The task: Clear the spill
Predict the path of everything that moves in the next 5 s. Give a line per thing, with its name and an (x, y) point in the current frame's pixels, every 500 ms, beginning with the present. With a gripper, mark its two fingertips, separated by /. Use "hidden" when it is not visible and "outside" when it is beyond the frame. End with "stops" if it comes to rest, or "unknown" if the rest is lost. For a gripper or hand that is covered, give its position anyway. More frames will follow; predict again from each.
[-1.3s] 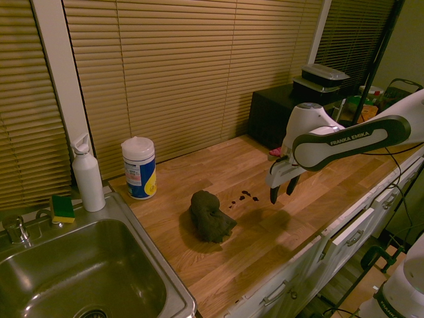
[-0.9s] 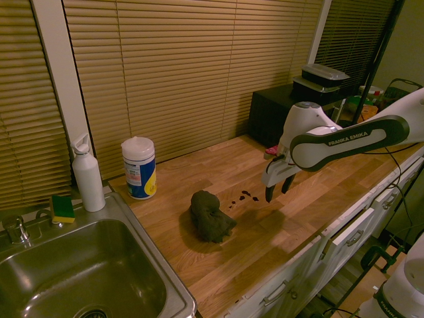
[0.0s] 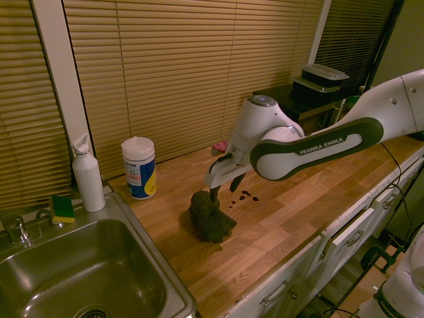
dark green cloth: (211, 218) (211, 218) (211, 218) (211, 218) (213, 217) (216, 215) (229, 205) (246, 196) (261, 187) (263, 185) (254, 188)
gripper: (235, 188)/(217, 197) (215, 200)/(195, 209) (218, 204)/(197, 213) (219, 203)/(198, 212) (217, 204)/(206, 209) (220, 200)/(216, 203) (236, 193)/(233, 194) (253, 187)/(250, 188) (268, 179)/(264, 180) (272, 176)/(269, 177) (262, 177)/(259, 178)

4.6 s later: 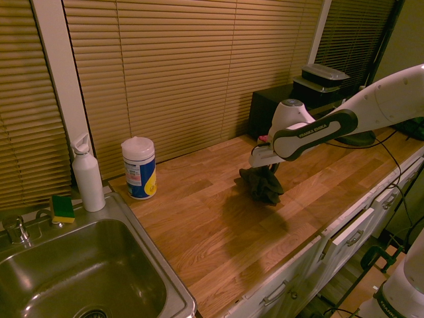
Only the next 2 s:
dark green cloth: (263, 185) (251, 190) (239, 200) (222, 211) (207, 218)
gripper: (271, 176)/(268, 177) (259, 178)/(256, 179) (242, 189)/(238, 190) (220, 201)/(217, 202) (201, 209)/(197, 211)

